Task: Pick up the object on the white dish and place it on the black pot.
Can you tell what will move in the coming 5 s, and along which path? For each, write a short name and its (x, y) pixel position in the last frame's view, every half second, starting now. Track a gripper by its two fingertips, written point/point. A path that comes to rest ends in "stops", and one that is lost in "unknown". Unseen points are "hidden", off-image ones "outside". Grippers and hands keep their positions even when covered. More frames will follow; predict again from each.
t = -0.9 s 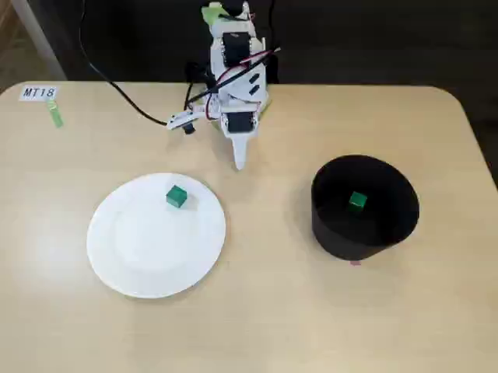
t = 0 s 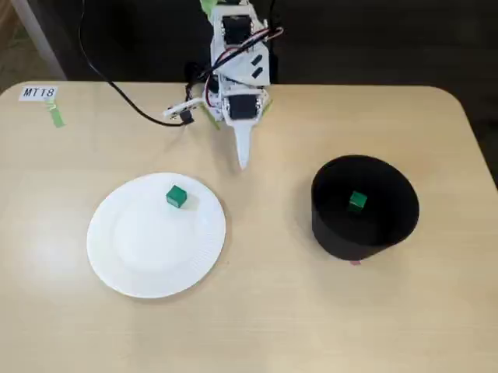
green cube: (177, 197) (177, 197) (177, 197) (177, 197) (177, 197) (177, 196) (177, 196) (186, 186) (261, 146) (383, 140) (373, 174)
white robot gripper: (243, 169)/(242, 165) (210, 152)/(212, 148) (182, 152)/(189, 144) (163, 180)/(176, 159) (162, 197)/(176, 172) (162, 206)/(178, 184) (168, 204)/(180, 188) (177, 194)/(188, 178) (256, 148)/(258, 142) (394, 137)/(371, 143) (390, 158)/(363, 159)

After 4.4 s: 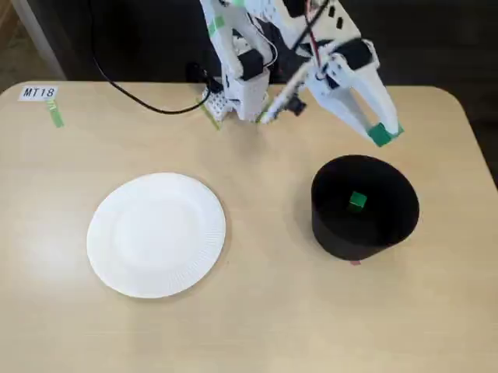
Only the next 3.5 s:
green cube: (385, 133) (375, 167) (365, 201) (355, 235) stops
white robot gripper: (395, 133)/(373, 140) (391, 154)/(364, 156) (387, 174)/(356, 172) (384, 195)/(348, 188) (332, 183)/(309, 177) (280, 171)/(269, 166) (239, 163)/(238, 159) (240, 169)/(240, 165)

